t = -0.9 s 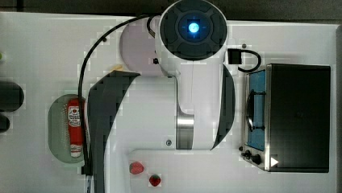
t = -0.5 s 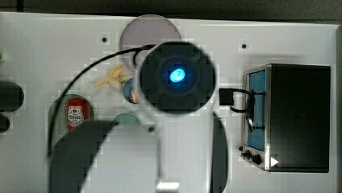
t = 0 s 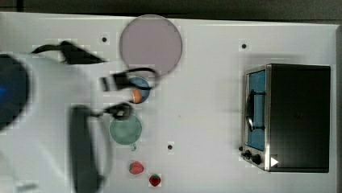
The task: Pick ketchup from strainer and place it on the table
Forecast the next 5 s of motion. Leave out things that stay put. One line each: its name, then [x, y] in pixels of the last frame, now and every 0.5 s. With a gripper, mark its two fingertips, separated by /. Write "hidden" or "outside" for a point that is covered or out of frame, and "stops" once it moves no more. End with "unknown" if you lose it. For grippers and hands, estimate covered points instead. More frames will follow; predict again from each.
red ketchup bottle: hidden hidden [77, 127] [77, 127] [77, 127] [77, 127] [58, 122] [55, 106] [87, 86] [165, 69] hidden
gripper: [124, 105]/[90, 88] [64, 128]/[32, 123] [51, 130]/[21, 130] [75, 127]/[50, 127] [84, 124]/[61, 123] [86, 124]/[70, 123] [70, 123]/[53, 119] [51, 113]/[30, 107] [89, 81]/[70, 72] [184, 66]/[168, 56] [209, 77]/[193, 67]

